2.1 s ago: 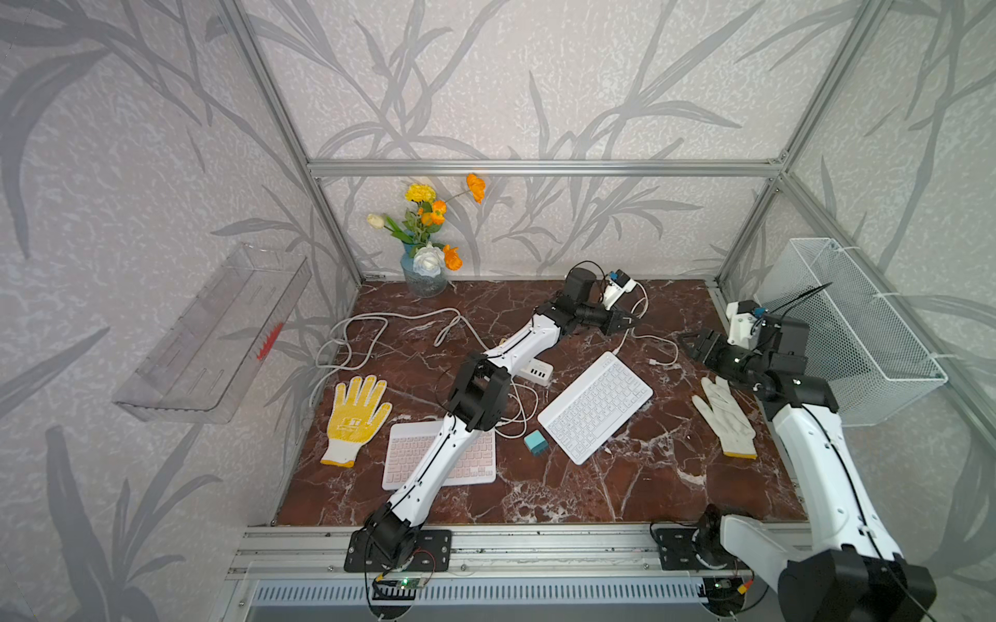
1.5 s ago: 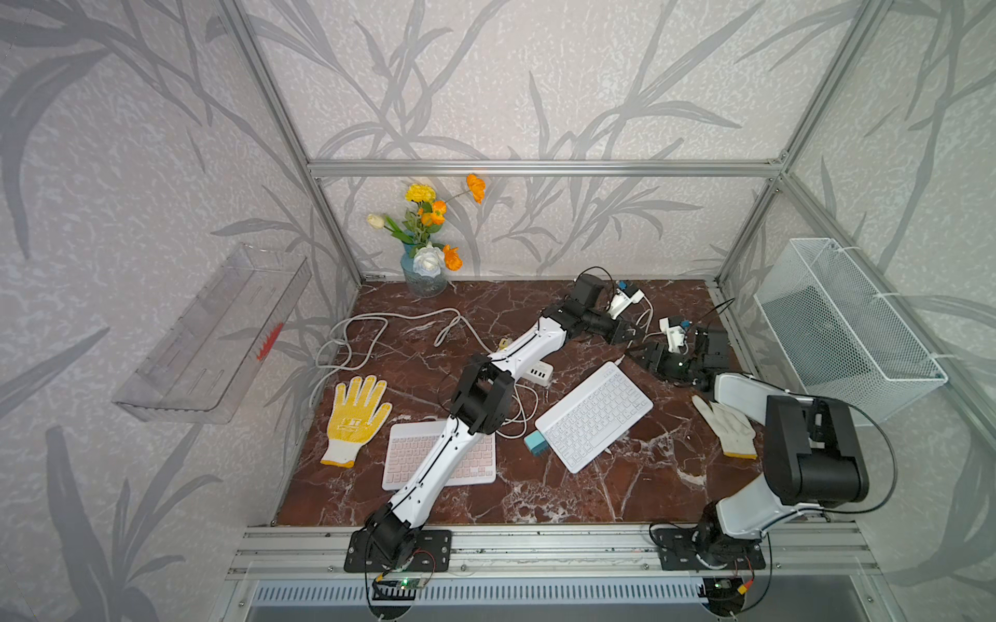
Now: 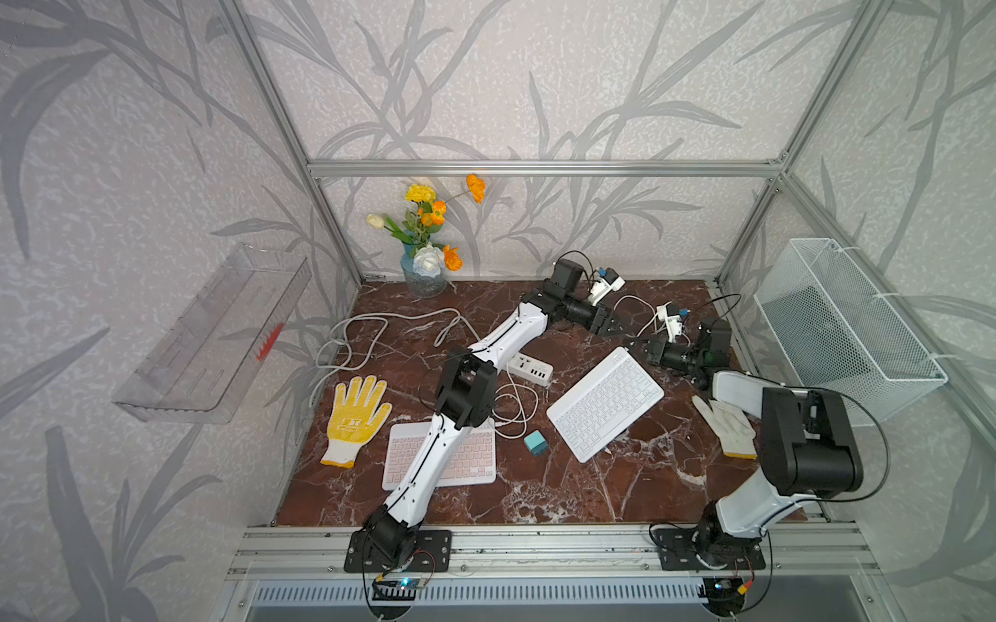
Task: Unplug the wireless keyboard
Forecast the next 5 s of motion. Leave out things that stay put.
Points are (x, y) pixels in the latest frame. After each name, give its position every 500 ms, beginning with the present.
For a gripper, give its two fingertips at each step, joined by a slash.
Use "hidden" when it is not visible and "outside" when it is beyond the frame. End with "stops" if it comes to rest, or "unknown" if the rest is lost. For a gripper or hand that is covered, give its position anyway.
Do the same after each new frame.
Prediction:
white keyboard: (605, 403) (616, 395) (615, 397) (614, 393) (612, 391) (612, 394) (612, 402) (616, 406) (629, 426) stops
white charging cable: (643, 322) (654, 320) (651, 320) (652, 318) (659, 315) (661, 315) (658, 318) stops
robot's left gripper: (621, 322)/(631, 328) (608, 334)/(614, 341) (627, 356)/(628, 358) (628, 358)/(628, 358) (626, 353)/(626, 354) (625, 352)/(626, 352) (627, 369)/(628, 369) (632, 369)/(633, 369) (640, 382)/(652, 381) (626, 345)/(644, 347) (554, 343)/(574, 345)
robot's right gripper: (624, 342)/(625, 343) (635, 333)/(635, 333) (630, 334)/(630, 334) (629, 328)/(630, 329) (643, 314)/(643, 314) (643, 313)/(644, 314) (629, 321)/(642, 331) (650, 320)/(668, 329) (655, 329)/(675, 338) (640, 330)/(663, 331) (593, 342)/(613, 331)

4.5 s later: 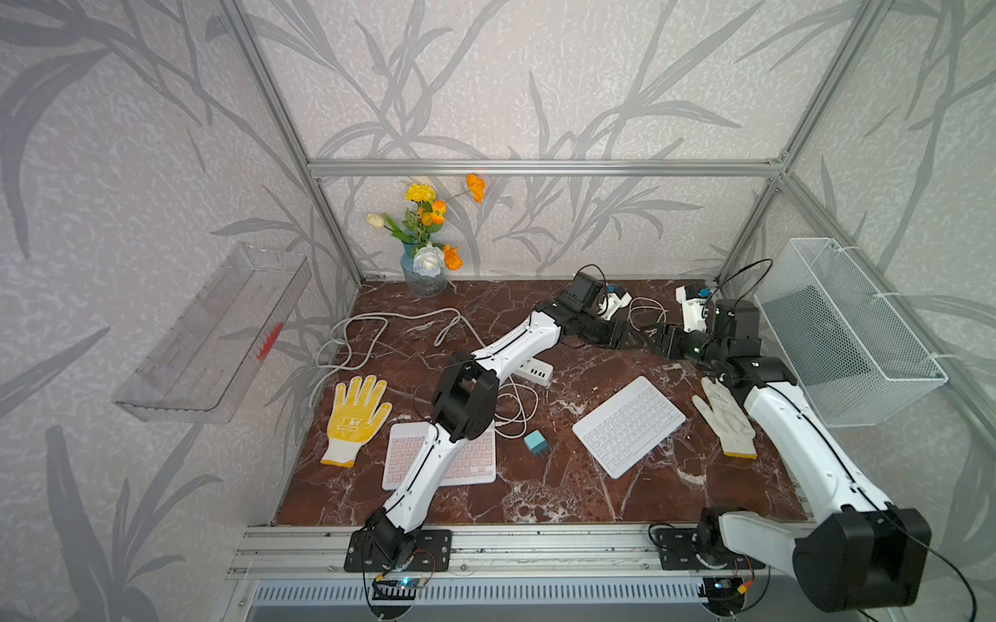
robot's left gripper: (626, 345)/(644, 347) (554, 343)/(574, 345) (472, 357)/(492, 353) (456, 371)/(474, 365) (466, 372)/(482, 365) (473, 371)/(489, 364) (484, 375)/(499, 367) stops
robot's right gripper: (640, 330)/(663, 331) (593, 342)/(613, 331) (540, 358)/(555, 341) (513, 356)/(524, 341) (503, 353)/(511, 340) (502, 352)/(506, 345) (498, 357)/(502, 349) (498, 356)/(503, 348) (498, 357)/(503, 349) (498, 343)/(503, 335) (509, 343)/(514, 337)

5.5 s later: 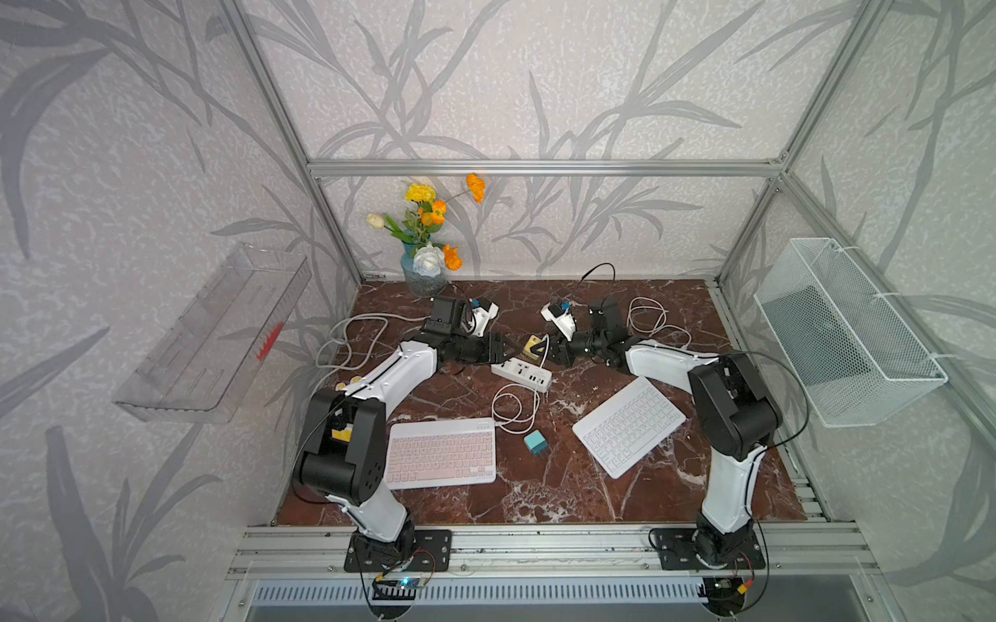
yellow charger: (532, 345) (526, 369) (529, 388) (531, 395) (535, 399) stops
white charging cable: (518, 398) (517, 407) (515, 416) (514, 418) (516, 418) stops
robot's left gripper: (504, 353)/(519, 351) (511, 357)/(526, 356) (506, 367)/(522, 364) (506, 371)/(521, 367) (504, 373)/(520, 369) (506, 385)/(522, 383) (514, 400)/(531, 401) stops
robot's right gripper: (530, 350)/(534, 344) (525, 372)/(527, 365) (527, 395)/(530, 388) (528, 404)/(535, 391) (537, 408)/(548, 387) (556, 388)/(571, 376) (551, 390)/(560, 376) (552, 417)/(554, 403) (557, 414)/(559, 398) (554, 415)/(555, 403) (552, 411)/(553, 407)

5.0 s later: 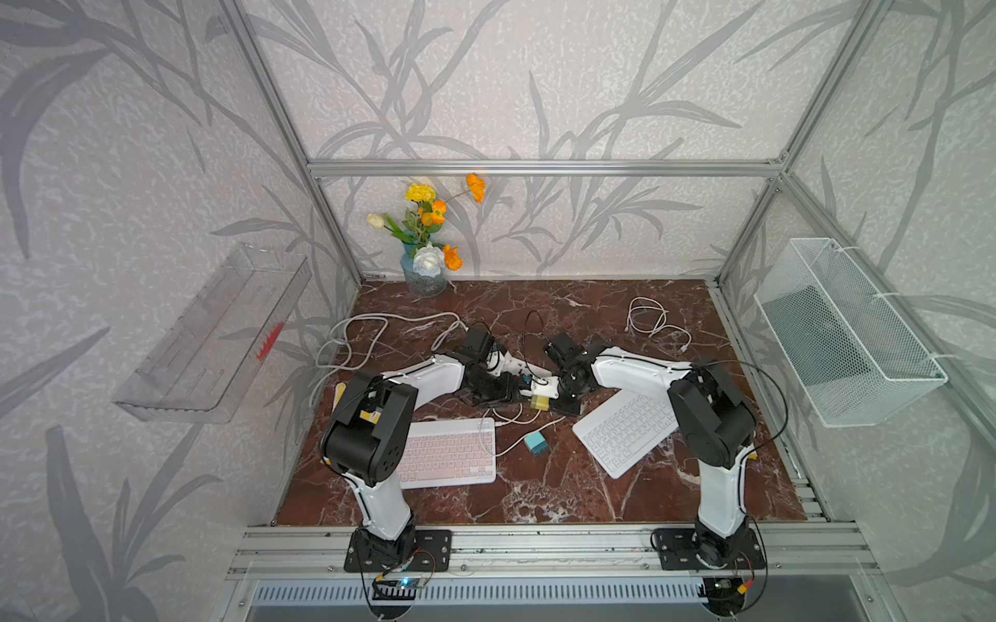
yellow charger: (540, 401) (535, 381) (531, 372) (521, 369) (506, 369) (491, 369) (460, 374) (464, 383) (464, 383) hidden (464, 383)
white charging cable: (523, 420) (521, 417) (520, 414) (519, 414) (519, 415) (520, 416) (519, 416) (517, 412) (520, 402) (532, 383) (550, 366)
robot's left gripper: (508, 404)/(527, 401) (523, 381)/(539, 372) (529, 367)/(538, 359) (526, 364)/(532, 359) (512, 364)/(517, 358) (491, 363)/(498, 359) (457, 376)/(463, 369) (454, 383)/(467, 369) (439, 397)/(466, 374) (490, 375)/(519, 376) (501, 368)/(526, 380)
robot's right gripper: (553, 411)/(553, 408) (545, 389)/(545, 385) (534, 382)/(536, 379) (531, 381)/(532, 378) (521, 381)/(523, 379) (537, 386)/(539, 384) (538, 389)/(540, 387) (532, 369)/(533, 367) (535, 339)/(537, 337) (566, 298)/(568, 297) (610, 252)/(612, 251)

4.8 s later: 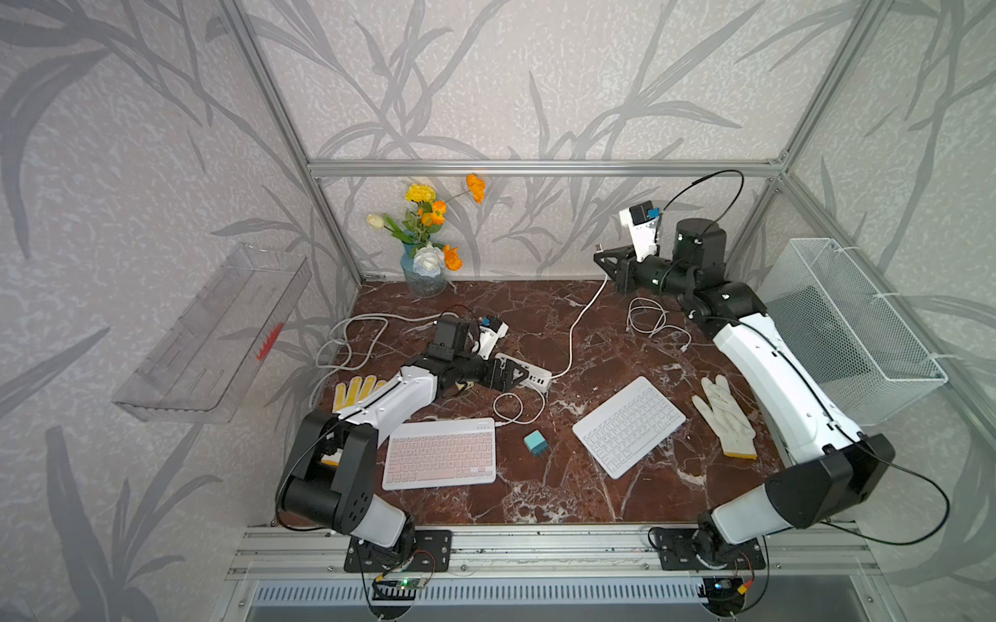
white charging cable: (545, 369) (560, 362) (563, 369) (565, 376) (565, 378) (556, 389) (549, 397) stops
robot's left gripper: (502, 365)/(527, 375) (497, 382)/(520, 392) (505, 400)/(525, 413) (514, 415)/(525, 425) (521, 419)/(521, 419) (514, 411)/(515, 412) (506, 389)/(507, 389) (509, 382)/(510, 382) stops
robot's right gripper: (594, 257)/(596, 256) (635, 252)/(637, 252) (631, 275)/(634, 275) (632, 293)/(634, 293) (632, 296)/(634, 297) (608, 321)/(620, 325) (554, 372)/(567, 371) (497, 421)/(510, 416) (486, 410)/(499, 407) (489, 399)/(498, 398) (485, 386)/(486, 386)

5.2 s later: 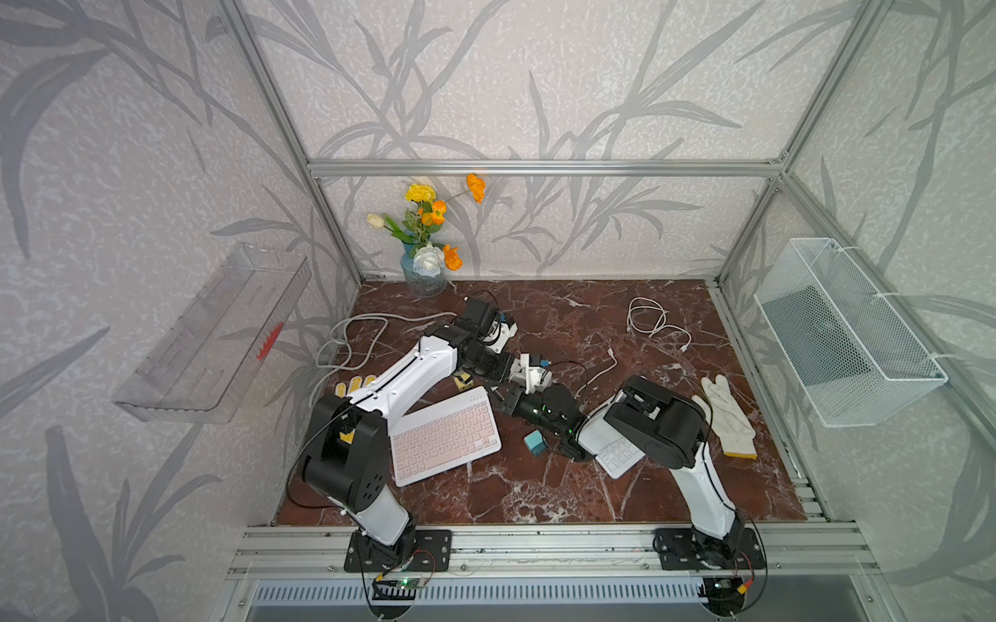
pink keyboard: (445, 435) (464, 423) (468, 417) (470, 416) (472, 415) (475, 414) (475, 409) (476, 407) (479, 406) (472, 409) (465, 414)
white charging cable: (548, 390) (549, 387) (549, 383) (548, 381) (548, 379) (547, 379) (546, 378) (546, 378) (548, 375) (552, 363) (557, 359)
robot's left gripper: (508, 374)/(508, 374) (479, 360)/(505, 367) (471, 364)/(490, 382) (487, 357)/(496, 372) (497, 368)/(498, 369) (497, 367)/(497, 367) (495, 362)/(495, 362) (495, 362)/(495, 362) (496, 360)/(497, 361) (493, 361)/(493, 362) (484, 370)/(485, 370)
robot's right gripper: (486, 384)/(487, 384) (503, 372)/(504, 372) (499, 360)/(499, 359) (495, 361)/(495, 360) (493, 348)/(493, 348) (496, 344)/(496, 343) (493, 347)/(492, 344) (492, 342)/(492, 341) (498, 341)/(497, 340) (517, 301)/(517, 300) (542, 309)/(542, 309)

